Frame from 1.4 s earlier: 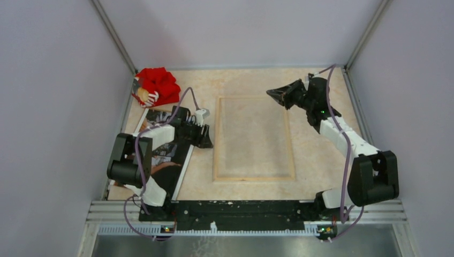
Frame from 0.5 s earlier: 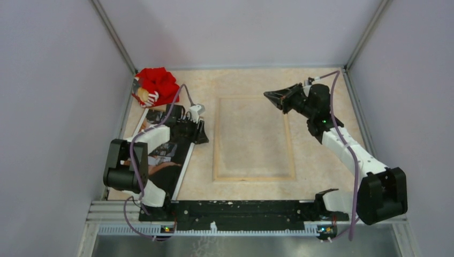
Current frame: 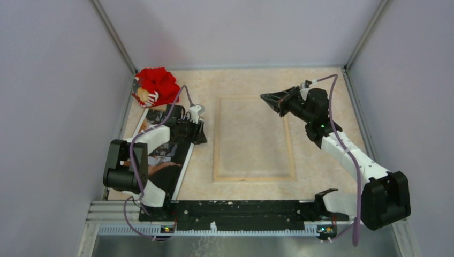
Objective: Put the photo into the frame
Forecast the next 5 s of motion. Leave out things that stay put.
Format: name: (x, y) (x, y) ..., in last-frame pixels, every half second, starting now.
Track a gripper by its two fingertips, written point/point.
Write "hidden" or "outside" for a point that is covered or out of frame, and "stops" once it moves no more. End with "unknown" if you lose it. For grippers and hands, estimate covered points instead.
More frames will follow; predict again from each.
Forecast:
clear plastic sheet: (248, 132) (246, 132) (245, 133) (245, 133) (246, 134) (249, 135) (253, 136) (261, 138) (256, 144) (253, 150) (252, 155)
robot's left gripper: (201, 138)/(207, 141) (196, 137)/(202, 139) (190, 135)/(197, 137) (190, 135)/(198, 137) (190, 135)/(198, 137) (190, 135)/(197, 137) (190, 136)/(197, 137) (189, 135)/(197, 137) (190, 135)/(197, 137) (190, 136)/(198, 138) (194, 138)/(202, 140)
robot's right gripper: (262, 95)/(262, 95) (260, 95)/(260, 95) (255, 100)/(255, 100) (255, 101)/(255, 101) (258, 101)/(258, 102) (263, 104)/(263, 105) (270, 106)/(270, 106) (281, 107)/(282, 111) (281, 123)/(283, 128) (282, 137)/(285, 142) (283, 154)/(286, 159)

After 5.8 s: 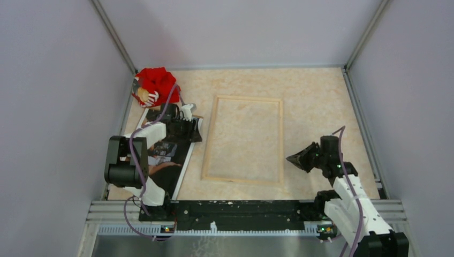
clear plastic sheet: (253, 158) (253, 131) (251, 115) (241, 121) (240, 120) (240, 120) (238, 119) (236, 121) (236, 125) (241, 125) (241, 127)
robot's right gripper: (288, 158)/(288, 158) (286, 105)/(286, 105) (260, 91)/(260, 91) (250, 98)/(250, 98) (251, 99)/(251, 99) (250, 98)/(250, 98) (248, 96)/(248, 96) (247, 101)/(247, 102) (248, 107)/(248, 107) (256, 107)/(256, 107) (255, 109)/(255, 109)

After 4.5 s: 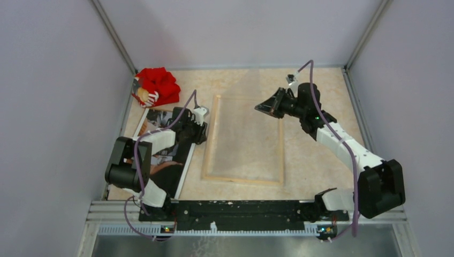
robot's right gripper: (256, 107)/(256, 107) (255, 109)/(255, 109) (259, 112)/(259, 112) (252, 111)/(252, 111) (247, 109)/(247, 109) (246, 112)/(246, 112) (249, 118)/(249, 118) (251, 119)/(251, 120) (253, 110)/(253, 110) (261, 107)/(261, 107) (264, 111)/(264, 111)

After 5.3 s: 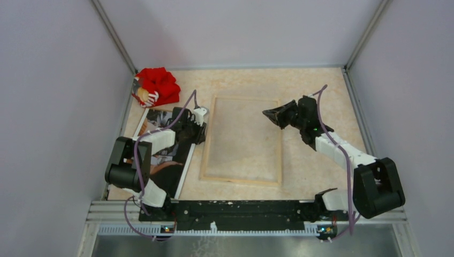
robot's right gripper: (264, 112)/(264, 112) (261, 104)/(261, 104) (258, 103)/(258, 103) (260, 108)/(260, 110) (264, 124)/(267, 130) (265, 138)/(269, 142) (259, 140)/(259, 140) (254, 126)/(254, 126) (253, 122)/(254, 122) (252, 120)/(252, 120) (251, 119)/(251, 119)

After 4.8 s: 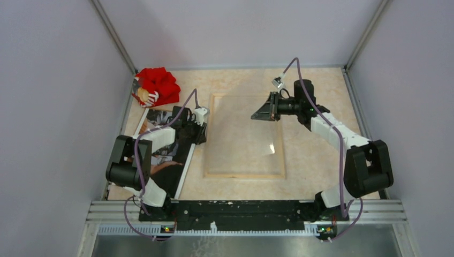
clear plastic sheet: (240, 126) (239, 126) (239, 126) (239, 127) (240, 130) (242, 132) stops
robot's right gripper: (252, 117)/(252, 117) (248, 120)/(248, 120) (247, 121)/(247, 121) (247, 120)/(248, 120) (252, 125)/(252, 125) (255, 128)/(255, 128) (261, 137)/(261, 137) (264, 134)/(264, 134) (260, 131)/(260, 131) (253, 126)/(254, 126) (259, 126)/(259, 126)

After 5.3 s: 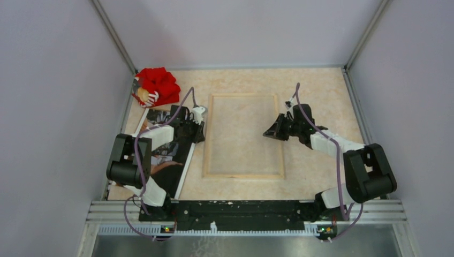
clear plastic sheet: (243, 135) (243, 135) (243, 133) (242, 132) (242, 130) (241, 128) (240, 126) stops
robot's right gripper: (264, 134)/(264, 134) (263, 134)/(263, 134) (262, 127)/(262, 127) (260, 126)/(260, 126) (256, 124)/(256, 124) (255, 121)/(255, 121) (251, 120)/(252, 120) (248, 113)/(248, 113) (243, 111)/(243, 111) (246, 117)/(246, 117) (242, 113)/(250, 114)

